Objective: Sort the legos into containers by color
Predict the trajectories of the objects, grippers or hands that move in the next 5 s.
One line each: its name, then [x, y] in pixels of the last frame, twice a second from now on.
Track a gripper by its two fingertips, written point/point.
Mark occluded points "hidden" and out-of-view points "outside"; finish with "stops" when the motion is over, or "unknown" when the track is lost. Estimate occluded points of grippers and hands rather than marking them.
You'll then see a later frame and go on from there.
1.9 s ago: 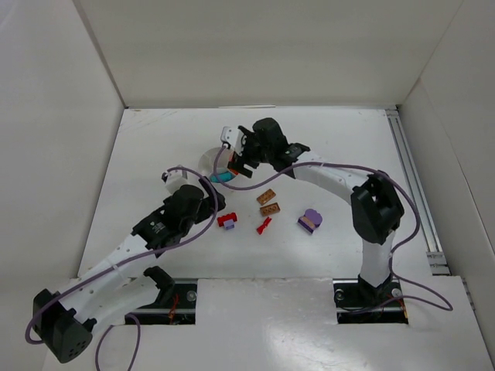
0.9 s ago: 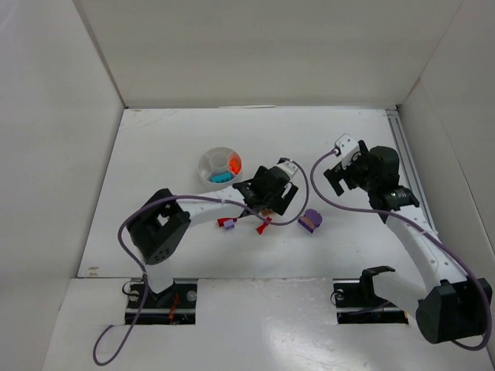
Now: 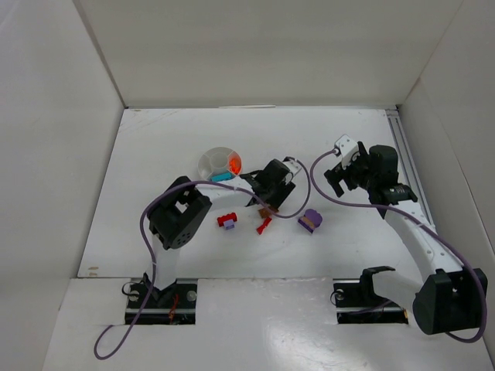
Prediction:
robot's left gripper: [267, 189]/[278, 199] [270, 189]/[276, 193] [269, 188]/[275, 192] [265, 148]/[273, 150] [213, 134]/[221, 133] [210, 136]/[217, 135] [213, 141]/[221, 140] [212, 145]/[222, 143] [199, 145]/[226, 140] [206, 183]/[229, 176] [198, 206]/[222, 196]
robot's right gripper: [328, 179]/[348, 161] [328, 179]/[348, 161] [329, 180]/[349, 162] [329, 182]/[349, 163] [329, 182]/[349, 164] [329, 182]/[349, 165] [330, 182]/[350, 164] [330, 182]/[350, 164] [312, 188]/[327, 165] [278, 211]/[277, 185] [281, 216]/[277, 192]

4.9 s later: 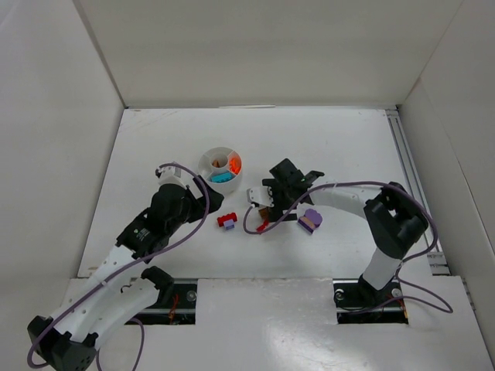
brown lego plate: [268, 211] [268, 211] [265, 209] hidden hidden hidden [214, 147] [211, 148] [210, 152] [214, 160] [217, 164]
robot's left gripper: [198, 205]/[222, 196] [196, 206]/[220, 196] [195, 205]/[219, 195] [195, 205]/[218, 195] [194, 205]/[218, 195] [190, 203]/[214, 192] [187, 203]/[211, 191] stops
robot's right gripper: [283, 216]/[279, 192] [275, 215]/[271, 192] [265, 212]/[262, 198] [261, 213]/[259, 199] [258, 211]/[257, 203] [250, 196]/[248, 187] [215, 149]/[214, 139] [208, 156]/[208, 147] [209, 158]/[208, 149] [209, 162]/[209, 151] [214, 159]/[214, 140]

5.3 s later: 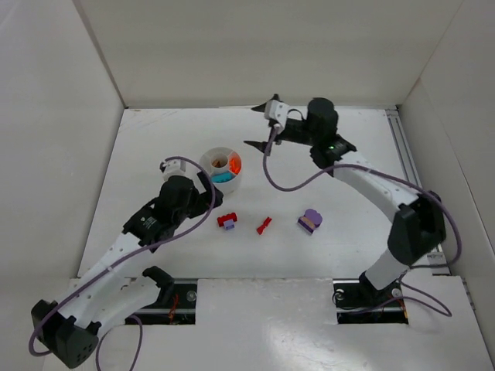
small red lego piece: [267, 222] hidden hidden hidden hidden hidden hidden hidden [207, 170] stops
robot's left gripper: [196, 203]/[221, 194] [251, 209]/[272, 215] [260, 220]/[272, 226] [267, 223]/[270, 225] [265, 207]/[268, 209] [211, 152]/[215, 152] [200, 159]/[203, 159] [201, 161]/[208, 160] [186, 164]/[213, 157] [182, 187]/[206, 175] [183, 193]/[207, 179]
robot's right gripper: [244, 141]/[251, 110] [327, 167]/[348, 148] [338, 175]/[362, 157] [343, 175]/[368, 158] [344, 175]/[369, 158] [344, 175]/[369, 158] [346, 175]/[370, 159] [345, 176]/[369, 158] [319, 185]/[337, 161] [274, 236]/[270, 210] [259, 227]/[255, 212]

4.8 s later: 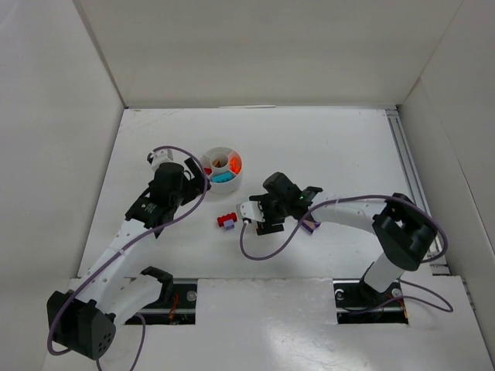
small red lego piece: hidden hidden hidden [259, 230] hidden hidden hidden [205, 175] stops
robot's left gripper: [183, 192]/[207, 179] [183, 192]/[207, 179] [183, 193]/[207, 180] [183, 196]/[206, 182] [177, 205]/[197, 186] [174, 207]/[193, 187] [178, 210]/[198, 191] [190, 214]/[209, 198] [202, 217]/[220, 206] [217, 215]/[236, 209] [243, 221]/[264, 220]
robot's right gripper: [264, 228]/[259, 208] [259, 232]/[254, 215] [262, 236]/[259, 226] [259, 231]/[258, 228] [217, 167]/[217, 163] [208, 166]/[207, 162] [204, 166]/[203, 157] [212, 169]/[212, 152] [246, 162]/[250, 142] [261, 173]/[267, 152] [278, 175]/[285, 155]

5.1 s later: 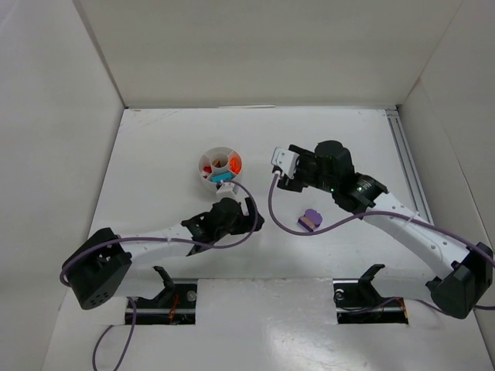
long red lego brick: hidden hidden hidden hidden [253, 193] [256, 190] [257, 187] [255, 186] [230, 173] [211, 164] [200, 157]
small lavender lego brick: hidden hidden hidden hidden [260, 197] [263, 193] [264, 190] [267, 190] [291, 180] [302, 174] [308, 174]
robot's left gripper: [242, 221]/[262, 219] [241, 225]/[263, 221] [245, 226]/[257, 222] [243, 223]/[248, 221] [250, 203]/[256, 204] [254, 195]/[260, 197] [255, 193]/[261, 195] [253, 192]/[259, 194] [227, 184]/[233, 183] [211, 173]/[216, 171] [195, 164]/[200, 162]
robot's right gripper: [280, 175]/[286, 155] [286, 175]/[293, 155] [292, 175]/[300, 155] [294, 175]/[304, 155] [288, 196]/[301, 173] [276, 196]/[286, 179] [259, 198]/[266, 187] [264, 190]/[267, 186] [290, 180]/[294, 174] [300, 177]/[305, 168] [305, 178]/[310, 170]

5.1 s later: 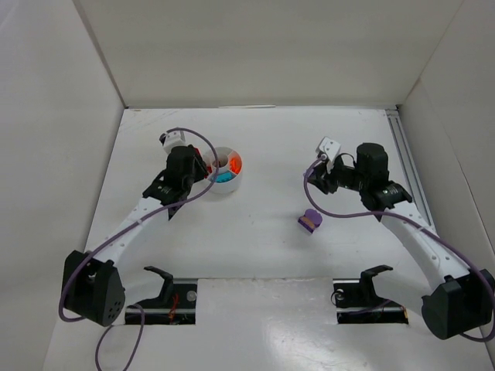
long red lego brick: [198, 155] [200, 153] [200, 153] [200, 153] hidden hidden [207, 166] stops
small lavender lego brick: [309, 174] [316, 173] [318, 172] [319, 172] [319, 172] [319, 172] [319, 172] [319, 172] [309, 173] [272, 155] [237, 137]
robot's left gripper: [197, 165]/[202, 163] [199, 163]/[204, 161] [199, 162]/[204, 160] [199, 162]/[204, 160] [201, 162]/[206, 160] [199, 165]/[208, 162] [192, 164]/[212, 157] [185, 163]/[211, 153] [183, 173]/[208, 161] [181, 181]/[205, 167] [182, 189]/[206, 173]
robot's right gripper: [306, 178]/[311, 170] [312, 177]/[317, 169] [315, 176]/[320, 168] [317, 176]/[323, 168] [317, 176]/[322, 168] [317, 177]/[322, 169] [317, 177]/[322, 169] [316, 177]/[322, 169] [305, 178]/[310, 170] [267, 159]/[271, 150] [231, 139]/[233, 131]

